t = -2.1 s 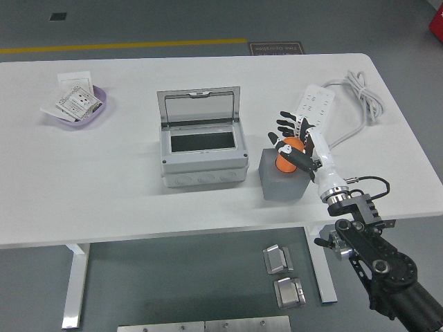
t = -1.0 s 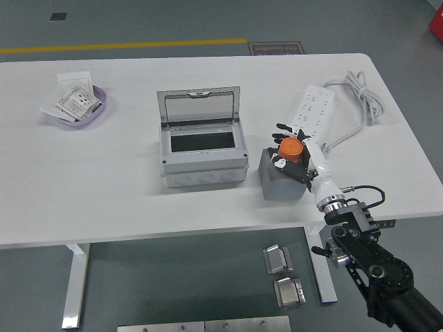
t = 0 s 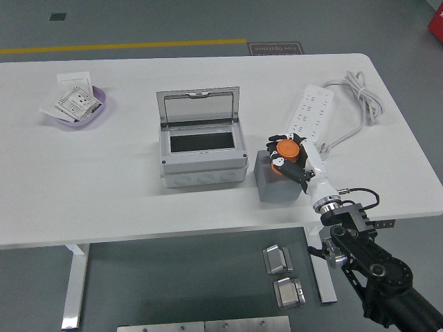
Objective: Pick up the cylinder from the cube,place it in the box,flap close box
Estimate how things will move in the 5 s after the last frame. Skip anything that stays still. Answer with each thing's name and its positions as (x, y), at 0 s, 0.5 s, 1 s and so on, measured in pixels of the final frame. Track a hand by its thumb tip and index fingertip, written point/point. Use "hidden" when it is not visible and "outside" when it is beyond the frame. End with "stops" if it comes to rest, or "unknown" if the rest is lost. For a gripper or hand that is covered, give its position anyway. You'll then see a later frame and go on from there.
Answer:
orange cylinder: (284, 157) (285, 148) (276, 129) (273, 122) (254, 127) (234, 127) (222, 128) (226, 124) (220, 127) (219, 124) (223, 124)
black and white robot hand: (272, 148)/(269, 139) (272, 140)/(269, 129) (258, 131)/(253, 117) (253, 124)/(247, 113) (235, 130)/(230, 120) (217, 133)/(211, 122) (204, 136)/(197, 126) (208, 132)/(201, 124) (201, 135)/(193, 126) (199, 131)/(192, 121) (203, 132)/(196, 122)

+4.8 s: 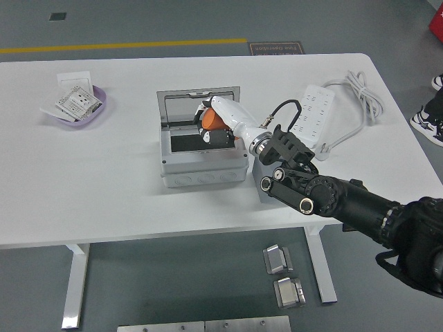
orange cylinder: (221, 124) (224, 124) (224, 133) (221, 133) (214, 138) (197, 142) stops
black and white robot hand: (201, 131)/(195, 121) (205, 133)/(198, 124) (204, 140)/(197, 132) (199, 137)/(192, 124) (196, 138)/(191, 120) (181, 147)/(176, 126) (138, 136)/(132, 111) (154, 90)/(151, 65) (181, 78)/(181, 55) (196, 95)/(196, 74) (194, 111)/(193, 90)
human hand on the right: outside outside outside outside outside (437, 13)/(440, 18) (332, 34)/(336, 36) (229, 76)/(229, 86) (189, 96)/(187, 111) (189, 100)/(187, 115) (188, 101)/(187, 115)

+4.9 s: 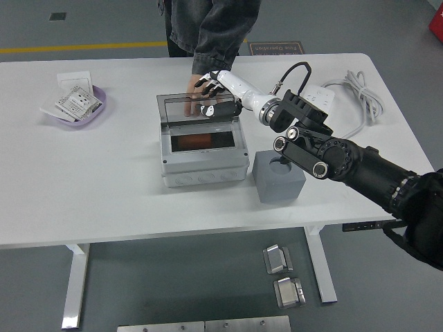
transparent box lid: (199, 109) (199, 118) (202, 136) stops
black and white robot hand: (197, 107)/(196, 86) (186, 129)/(183, 107) (181, 138)/(176, 114) (204, 131)/(201, 105) (239, 121)/(239, 94) (310, 116)/(315, 97) (300, 124)/(302, 110) (307, 126)/(314, 105) (325, 116)/(332, 95) (342, 107)/(350, 86) (358, 99)/(366, 79)
human hand on the right: (189, 101)/(187, 116) (186, 101)/(186, 115) (186, 101)/(186, 115) (160, 70)/(158, 79) (122, 48)/(117, 53) outside outside outside outside outside outside

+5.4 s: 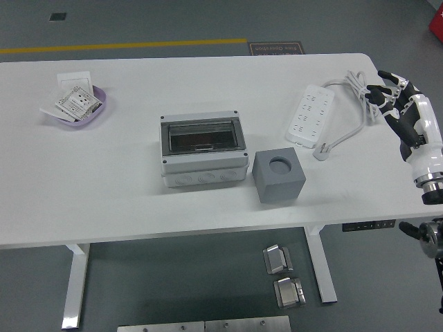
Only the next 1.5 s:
black and white robot hand: (370, 92)/(379, 73) (381, 84)/(388, 68) (377, 89)/(383, 73) (360, 98)/(365, 84)

